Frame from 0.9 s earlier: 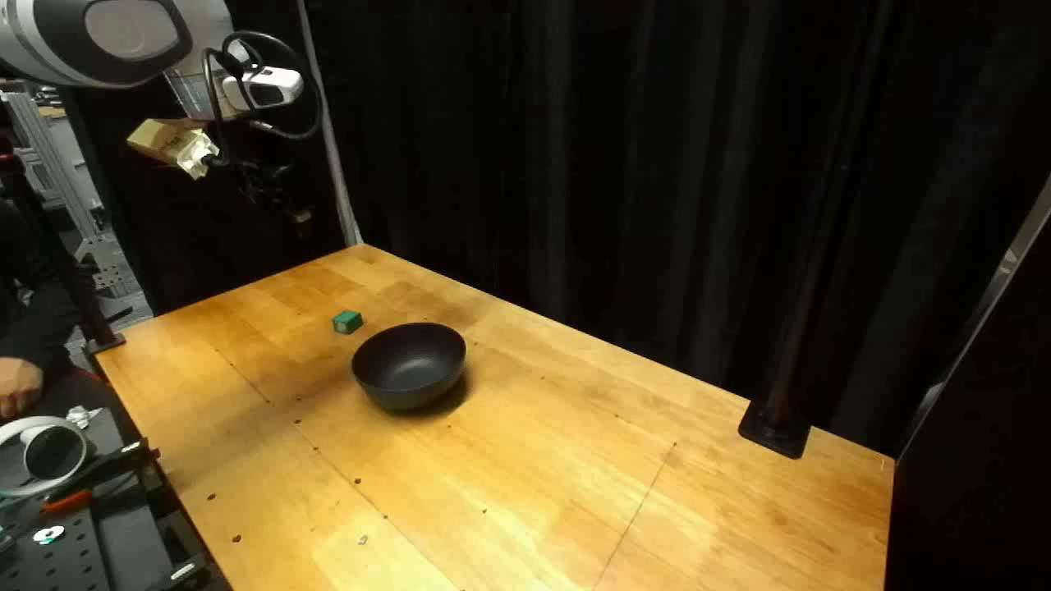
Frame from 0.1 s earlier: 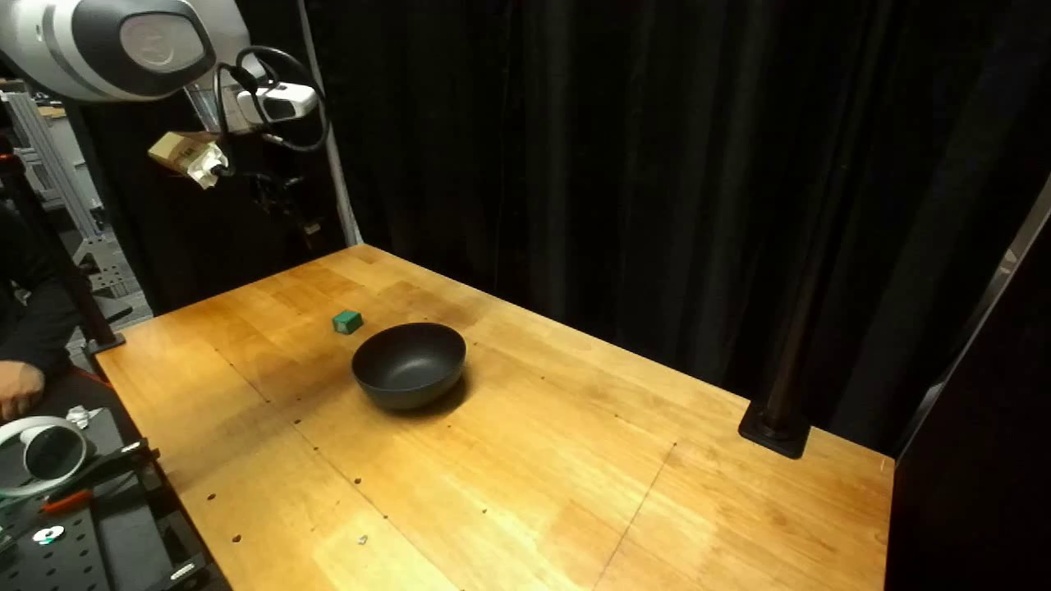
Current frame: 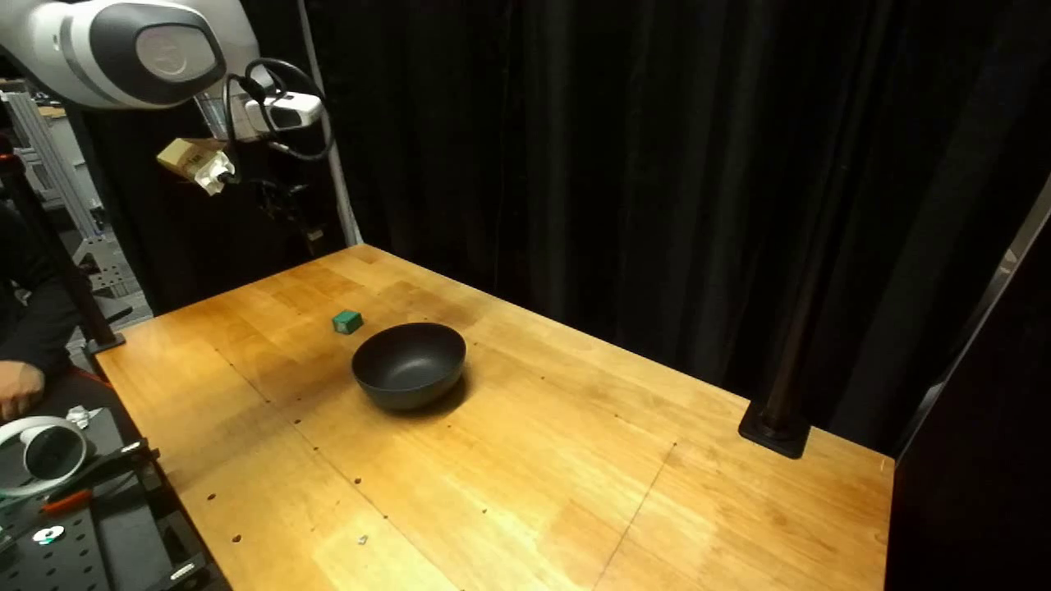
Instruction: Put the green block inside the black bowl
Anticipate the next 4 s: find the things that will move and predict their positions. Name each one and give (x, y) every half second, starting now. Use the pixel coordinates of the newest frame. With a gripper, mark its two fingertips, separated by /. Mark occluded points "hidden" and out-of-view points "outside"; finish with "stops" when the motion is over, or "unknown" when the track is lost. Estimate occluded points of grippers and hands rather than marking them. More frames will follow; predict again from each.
green block: (347, 322) (347, 322) (347, 322) (347, 322) (347, 322) (356, 310) (384, 284) (401, 315) (404, 373)
gripper: (321, 250)/(293, 237) (333, 280)/(305, 263) (338, 307)/(307, 290) (348, 324)/(315, 308) (357, 332)/(333, 323) (361, 325)/(345, 321) (392, 286)/(377, 287) (411, 313)/(399, 316) (403, 285)/(384, 284)

